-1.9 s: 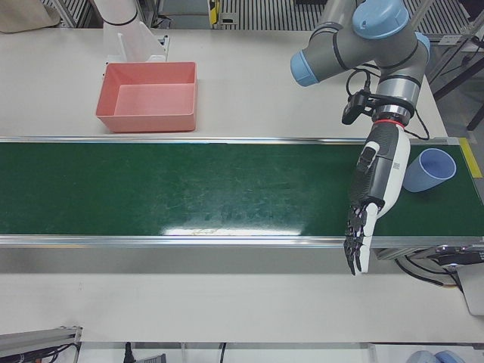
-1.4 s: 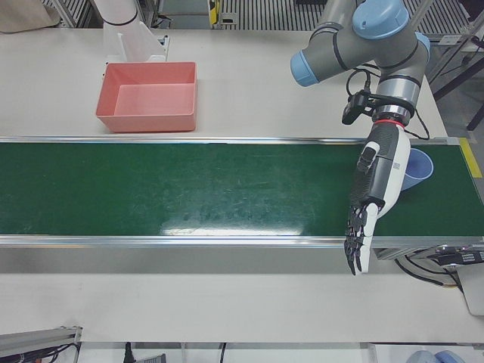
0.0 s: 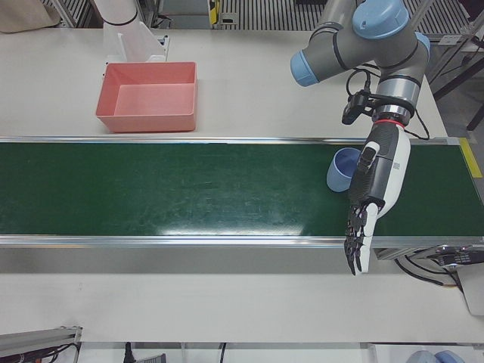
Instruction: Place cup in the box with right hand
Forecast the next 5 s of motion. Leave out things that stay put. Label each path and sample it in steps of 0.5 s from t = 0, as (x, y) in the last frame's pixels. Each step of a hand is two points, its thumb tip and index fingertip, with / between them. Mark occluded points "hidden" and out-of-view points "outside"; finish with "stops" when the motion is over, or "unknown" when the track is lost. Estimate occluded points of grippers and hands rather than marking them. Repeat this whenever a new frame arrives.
blue plastic cup: (346, 169) (325, 169) (304, 169) (282, 168) (261, 168) (239, 168) (217, 168) (194, 167) (172, 167) (148, 167) (126, 167)

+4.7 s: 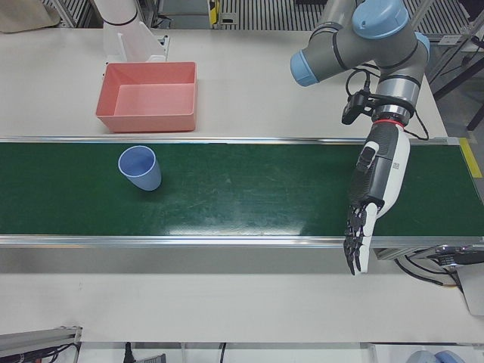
blue plastic cup: (140, 167) (118, 167) (96, 167) (74, 167) (52, 167) (31, 167) (10, 166) (2, 172) hidden hidden hidden

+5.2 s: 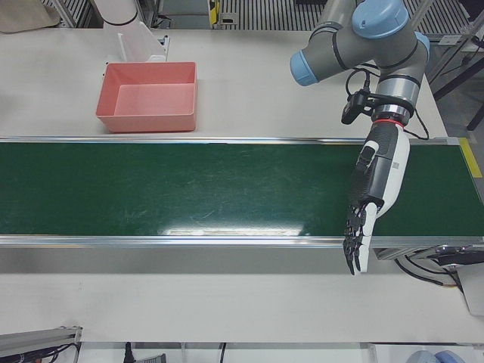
blue plastic cup: hidden hidden hidden hidden hidden (56, 64) (81, 56) (85, 55) (86, 56) (87, 57) (112, 74)
left robot hand: outside outside outside outside outside (70, 45)/(78, 79) (92, 38)/(103, 70) (95, 36)/(107, 67) (96, 38)/(108, 69) (97, 41)/(108, 70) (92, 36)/(106, 70)

